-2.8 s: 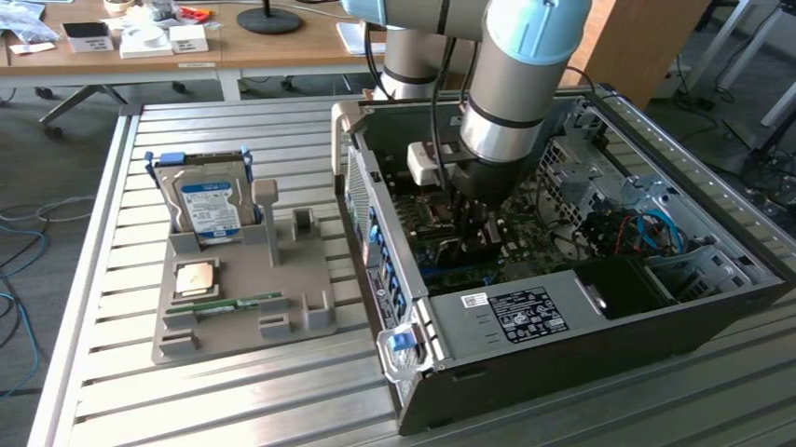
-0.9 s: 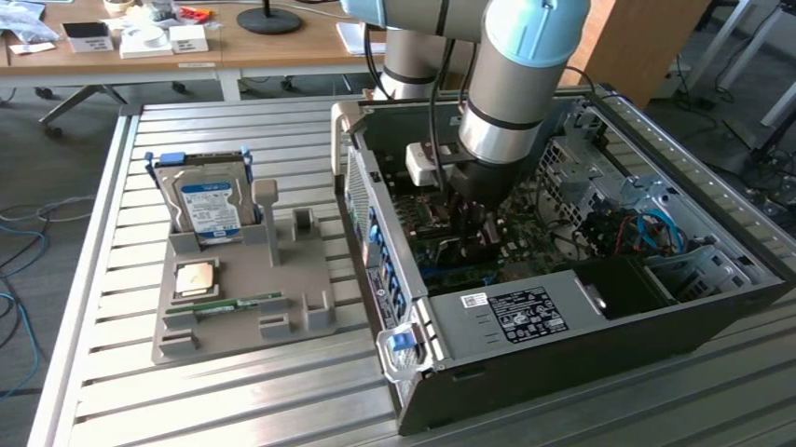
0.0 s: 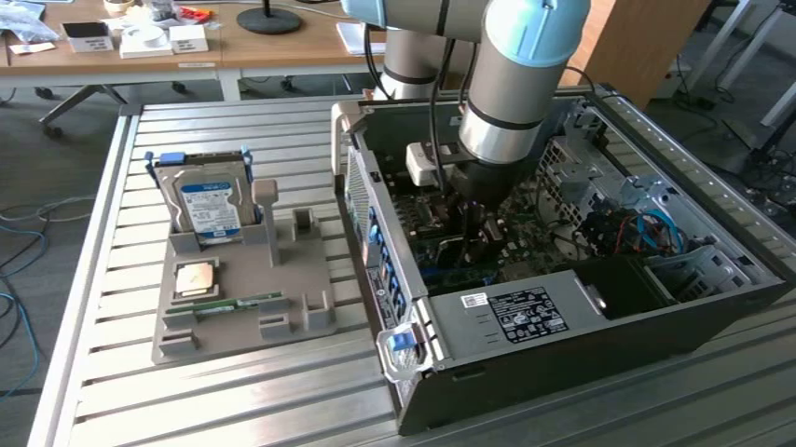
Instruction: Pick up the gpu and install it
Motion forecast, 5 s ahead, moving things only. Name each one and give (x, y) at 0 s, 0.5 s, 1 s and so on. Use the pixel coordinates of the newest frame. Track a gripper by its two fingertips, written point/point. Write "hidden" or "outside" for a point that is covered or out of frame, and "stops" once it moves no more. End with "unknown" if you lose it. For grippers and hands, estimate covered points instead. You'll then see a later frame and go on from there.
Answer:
gripper: (451, 234)/(464, 265) (452, 233)/(465, 264) (453, 227)/(467, 259) (456, 219)/(470, 250) (459, 209)/(473, 241) (462, 199)/(477, 231) (465, 190)/(481, 222) (468, 181)/(484, 212) stops

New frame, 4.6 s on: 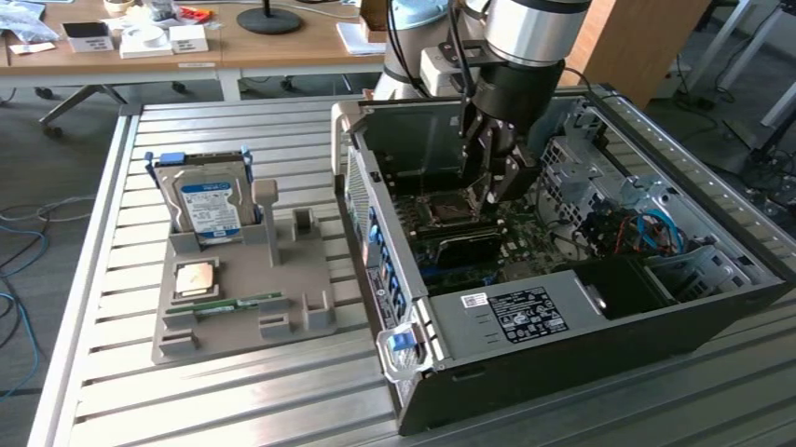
gripper: (469, 178)/(485, 210) (469, 178)/(485, 210) (470, 184)/(482, 207) (473, 191)/(478, 201) (476, 196)/(476, 196) (476, 196)/(476, 196) (475, 196)/(475, 196) (474, 201)/(474, 202) (472, 207)/(472, 207) stops

